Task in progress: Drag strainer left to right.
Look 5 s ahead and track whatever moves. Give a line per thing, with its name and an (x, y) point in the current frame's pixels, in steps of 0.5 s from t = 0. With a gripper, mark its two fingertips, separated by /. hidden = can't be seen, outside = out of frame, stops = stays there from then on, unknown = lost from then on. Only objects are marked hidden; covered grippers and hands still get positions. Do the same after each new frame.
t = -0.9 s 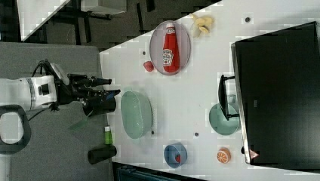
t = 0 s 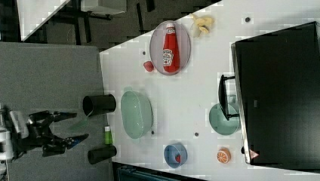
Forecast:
green oval strainer: (137, 114) (137, 114) (137, 114) (137, 114) (137, 114) (137, 114) (139, 113) (146, 111) (156, 109) (166, 106) (178, 106)
robot gripper: (77, 115)/(89, 135) (93, 113)/(102, 132) (110, 112)/(115, 130) (123, 110)/(126, 127) (132, 107)/(134, 124) (140, 103)/(142, 121) (144, 103)/(146, 122) (152, 101)/(153, 122) (162, 98)/(163, 120) (173, 95)/(174, 118) (186, 93)/(187, 118)

